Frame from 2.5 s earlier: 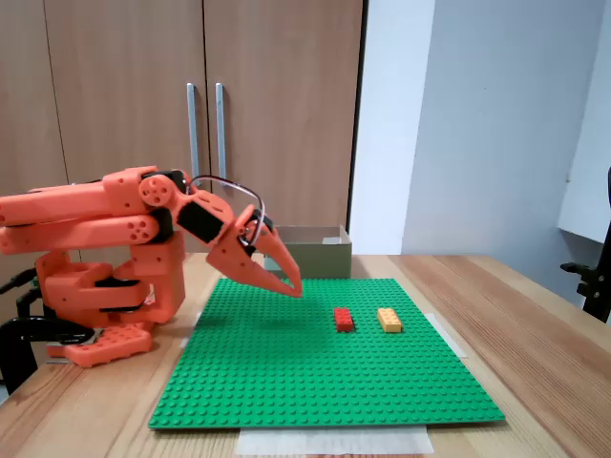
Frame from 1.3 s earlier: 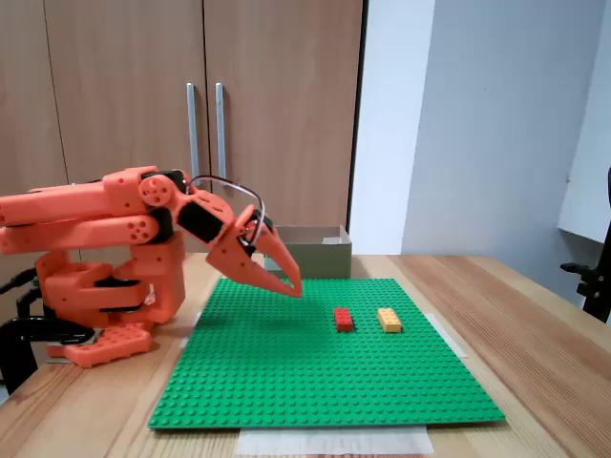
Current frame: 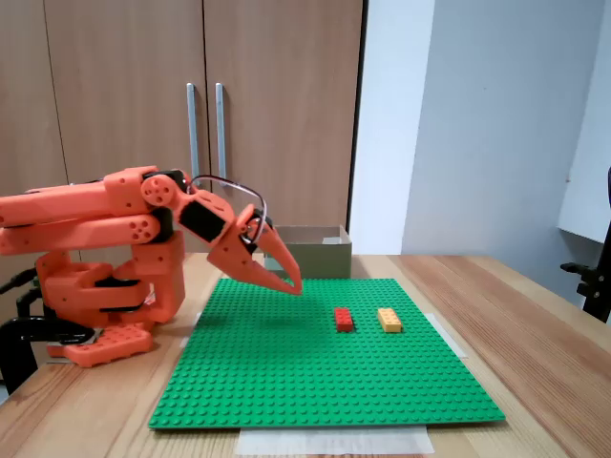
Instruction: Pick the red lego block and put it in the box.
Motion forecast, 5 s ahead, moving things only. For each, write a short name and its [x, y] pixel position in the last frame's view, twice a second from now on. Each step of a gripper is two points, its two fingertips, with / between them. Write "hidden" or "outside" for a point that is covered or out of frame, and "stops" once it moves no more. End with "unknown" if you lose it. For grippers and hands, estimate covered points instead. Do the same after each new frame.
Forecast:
gripper: [295, 308]/[295, 308] [289, 305]/[289, 305] [301, 282]/[301, 282] [343, 267]/[343, 267] [347, 283]/[347, 283] [345, 292]/[356, 290] [336, 295]/[377, 292] [326, 306]/[370, 307] [327, 310]/[372, 312] [330, 314]/[374, 315] [327, 309]/[367, 310]

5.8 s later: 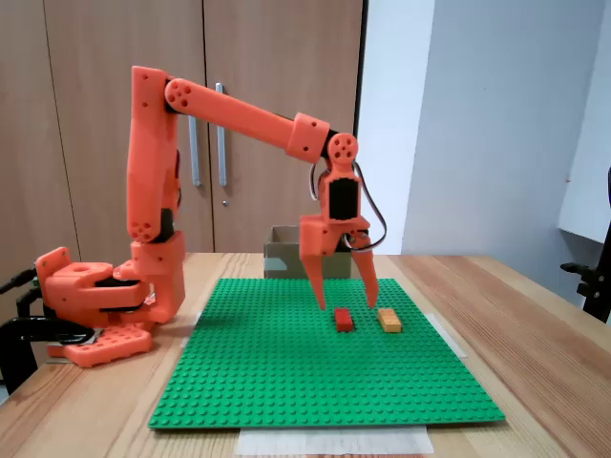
red lego block: [344, 320] [344, 320] [344, 320] [344, 320] [343, 318] [341, 317] [343, 302] [342, 279] [332, 258] [319, 235] [305, 213]
gripper: [326, 314]/[366, 314] [325, 320]/[364, 321] [325, 322]/[365, 323] [327, 323]/[365, 324] [331, 325]/[342, 325] [332, 326]/[343, 326] [339, 308]/[350, 307] [338, 283]/[350, 282] [332, 275]/[344, 274] [322, 242]/[331, 238] [301, 219]/[308, 215]

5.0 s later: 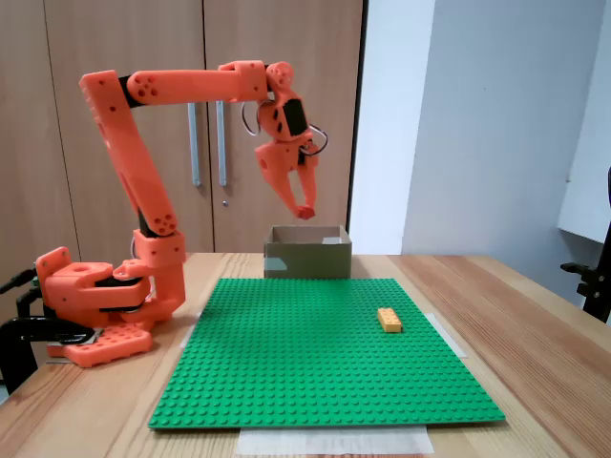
red lego block: [305, 213] [299, 206] [295, 214] [297, 223] [300, 233] [302, 241] [302, 242] [302, 243] hidden hidden hidden
gripper: [301, 219]/[308, 215] [293, 212]/[300, 209] [290, 219]/[296, 215] [292, 228]/[298, 224] [296, 239]/[302, 236] [299, 247]/[304, 244] [298, 247]/[303, 243] [300, 250]/[305, 247] [303, 250]/[324, 237] [308, 243]/[327, 231] [318, 230]/[336, 218]

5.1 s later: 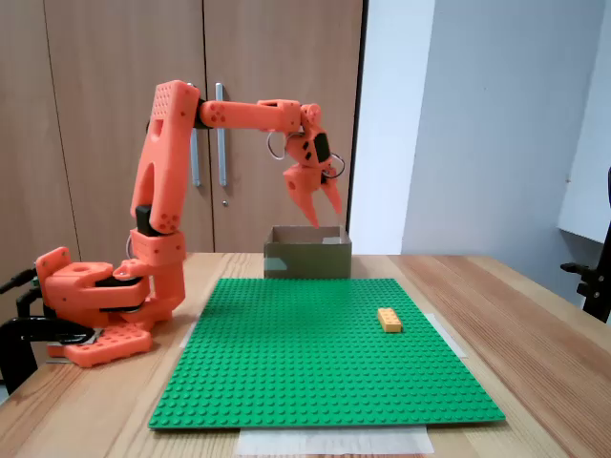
gripper: [319, 230]/[338, 218] [336, 231]/[357, 219] [368, 232]/[393, 219] [387, 217]/[413, 198] [396, 213]/[424, 191] [386, 212]/[405, 194] [367, 218]/[374, 211] [336, 244]/[337, 243] [311, 286]/[311, 286] [295, 304]/[295, 304] [289, 318]/[289, 318]

